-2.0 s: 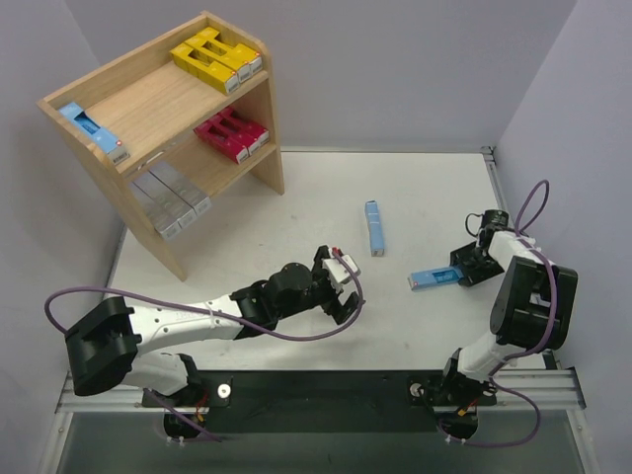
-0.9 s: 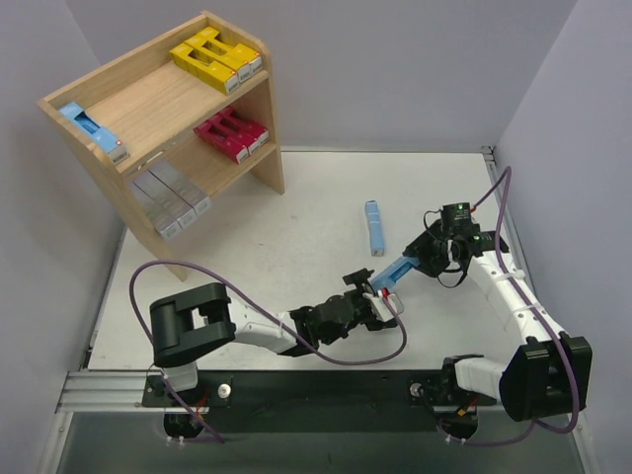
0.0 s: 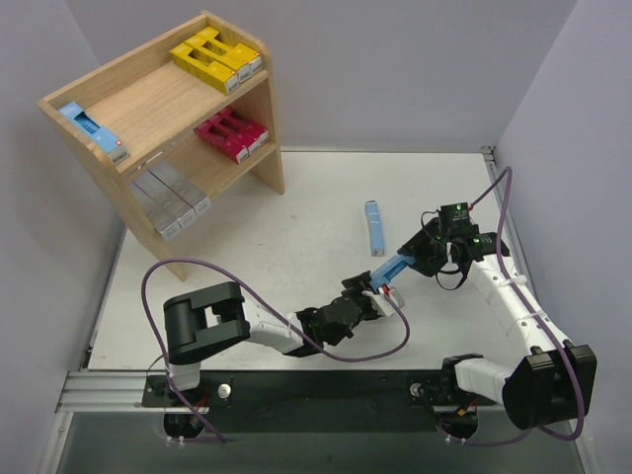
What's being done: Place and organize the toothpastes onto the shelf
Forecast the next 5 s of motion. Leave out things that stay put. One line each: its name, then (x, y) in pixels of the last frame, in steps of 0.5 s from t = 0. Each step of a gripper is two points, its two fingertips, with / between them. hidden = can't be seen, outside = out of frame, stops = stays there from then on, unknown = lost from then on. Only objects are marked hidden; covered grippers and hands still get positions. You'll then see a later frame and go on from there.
blue toothpaste box: (391, 270) (391, 264) (363, 220) (267, 122) (171, 80) (127, 90) (108, 96) (110, 107) (113, 114) stops
robot's left gripper: (369, 272)/(383, 292) (366, 274)/(376, 287) (340, 240)/(356, 249) (263, 158)/(286, 157) (168, 115)/(191, 108) (137, 123)/(158, 115) (124, 134)/(144, 125) (117, 131)/(141, 119) (105, 116)/(141, 99) (131, 87)/(168, 72) (139, 103)/(170, 88)
robot's right gripper: (400, 253)/(408, 263) (397, 236)/(416, 258) (427, 216)/(457, 236) (442, 227)/(475, 247) (442, 228)/(475, 248) (442, 233)/(475, 253) (438, 241)/(472, 258) (436, 245)/(471, 261) (433, 246)/(468, 262) stops

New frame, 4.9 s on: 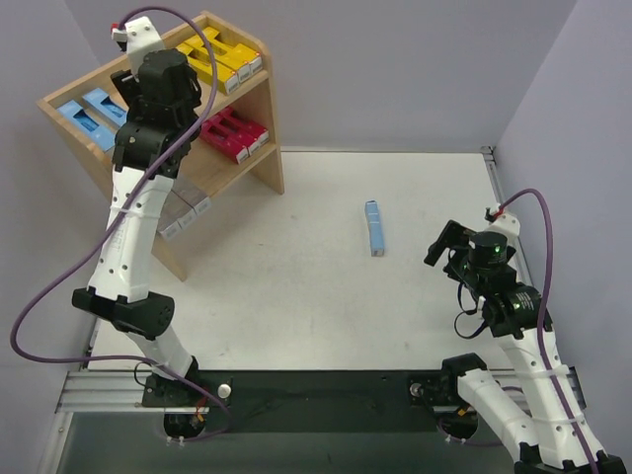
robot's left gripper: (142, 101)/(175, 87) (134, 100)/(163, 84) (121, 105)/(150, 93) (99, 110)/(129, 98) (84, 96)/(119, 82) (119, 67)/(163, 55) (256, 143)/(298, 149) (329, 223)/(364, 234) (357, 238)/(389, 246) (368, 242)/(396, 246) (368, 248)/(382, 249)
robot's right gripper: (431, 248)/(465, 263) (430, 250)/(464, 264) (430, 251)/(465, 264) (430, 252)/(466, 264) (427, 253)/(462, 264) (422, 250)/(457, 260) (421, 255)/(456, 266) (431, 256)/(466, 271) (438, 264)/(473, 281) (434, 270)/(469, 285) (427, 275)/(465, 283)

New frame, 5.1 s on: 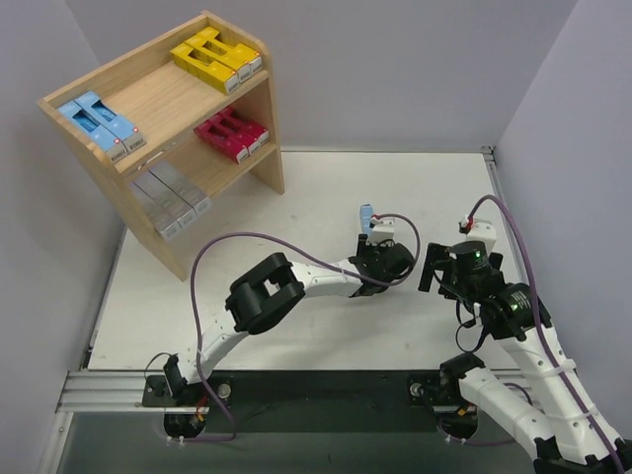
blue toothpaste box: (367, 231) (344, 192) (282, 141) (191, 104) (157, 96) (143, 97) (149, 102) (152, 110) (152, 115) stops
robot's left gripper: (362, 251)/(375, 252) (340, 227)/(355, 226) (287, 181)/(303, 175) (214, 145)/(226, 129) (185, 118)/(193, 102) (169, 126)/(173, 109) (167, 131)/(174, 102) (169, 143)/(176, 108) (174, 158)/(182, 123) (165, 163)/(177, 127) (160, 175)/(181, 149)

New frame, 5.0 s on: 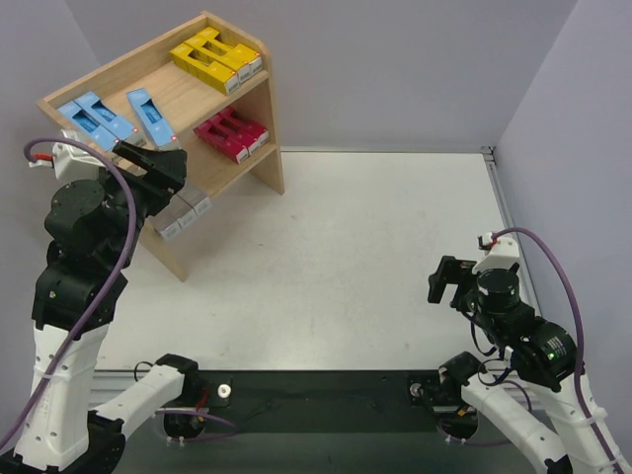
blue toothpaste box: (153, 119) (151, 115) hidden hidden (135, 108) (135, 106) (133, 107) (130, 108) (127, 110) stops
robot's left gripper: (162, 173)/(185, 151) (183, 147)/(216, 138) (179, 130)/(214, 122) (171, 119)/(208, 113) (163, 101)/(200, 93) (164, 83)/(203, 74) (167, 95)/(202, 85) (152, 104)/(184, 89) (143, 104)/(173, 88) (137, 92)/(171, 76) (113, 70)/(154, 48)

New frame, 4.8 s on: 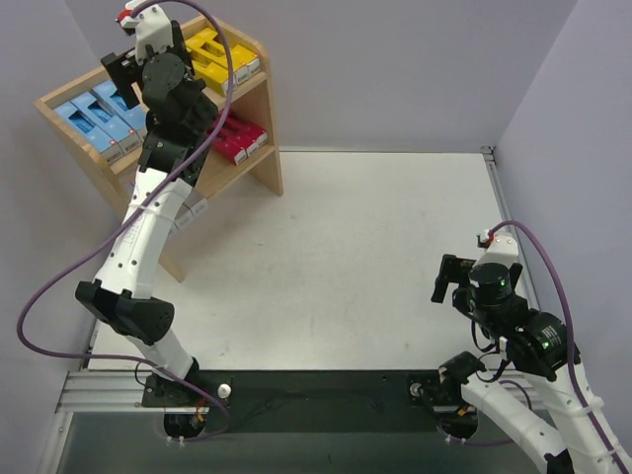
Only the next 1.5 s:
robot's left gripper: (114, 71)/(153, 50) (131, 102)/(183, 90) (109, 201)/(160, 204) (111, 247)/(159, 255)
robot's right gripper: (437, 280)/(476, 284) (447, 275)/(488, 280) (466, 275)/(509, 283) (469, 275)/(510, 287)

